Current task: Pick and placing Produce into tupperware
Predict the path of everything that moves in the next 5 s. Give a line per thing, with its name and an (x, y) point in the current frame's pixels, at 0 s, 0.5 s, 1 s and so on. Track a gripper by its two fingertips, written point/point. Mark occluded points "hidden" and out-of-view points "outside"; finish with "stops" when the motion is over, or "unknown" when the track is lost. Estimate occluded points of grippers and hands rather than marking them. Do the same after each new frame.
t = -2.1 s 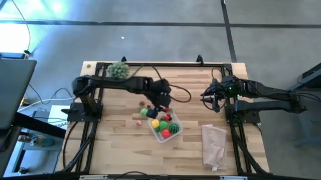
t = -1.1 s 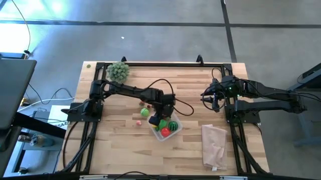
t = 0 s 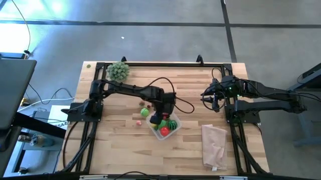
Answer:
robot's left gripper: (165, 113)/(162, 119) (153, 102)/(152, 107) (141, 96)/(140, 99) (138, 95)/(136, 97) (143, 93)/(140, 97) (145, 97)/(139, 102) (145, 101)/(139, 104) (146, 102)/(142, 105) (146, 103)/(143, 106) (146, 101)/(142, 105) (145, 101)/(141, 105)

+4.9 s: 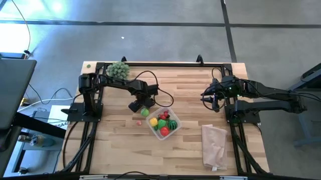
reddish-brown toy fruit: hidden hidden hidden (156, 99) (162, 106) hidden hidden hidden hidden hidden (160, 117)
robot's left gripper: (145, 101)/(141, 105) (144, 102)/(141, 105) (145, 98)/(143, 101) (152, 97)/(150, 101) (167, 109)/(164, 113) (166, 113)/(163, 117) (165, 113)/(162, 117) (165, 113)/(162, 117) (165, 113)/(162, 118) (162, 111)/(160, 118) (149, 101)/(148, 107)

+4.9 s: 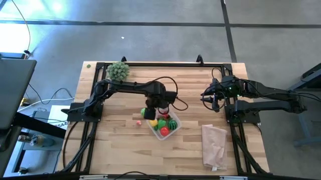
robot's left gripper: (151, 105)/(150, 111) (147, 98)/(147, 102) (148, 97)/(148, 101) (153, 95)/(153, 99) (155, 95)/(155, 99) (155, 95)/(155, 100) (154, 96)/(154, 101) (152, 100)/(151, 105) (151, 103)/(150, 108) stops

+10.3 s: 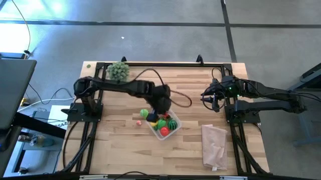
robot's left gripper: (166, 113)/(165, 114) (162, 119)/(162, 120) (161, 119)/(160, 120) (161, 118)/(159, 122) (156, 112)/(155, 116) (144, 101)/(144, 105) (141, 105)/(141, 108) (150, 104)/(148, 107) (154, 103)/(153, 106) (155, 105)/(154, 108) (144, 109)/(142, 111)

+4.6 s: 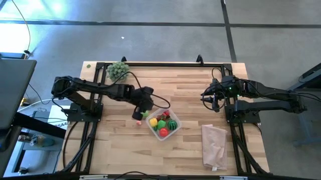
robot's left gripper: (153, 106)/(152, 109) (143, 109)/(140, 111) (143, 106)/(140, 108) (143, 107)/(141, 108) (145, 109)/(142, 110) (146, 110)/(141, 113) (146, 112)/(140, 115) stops

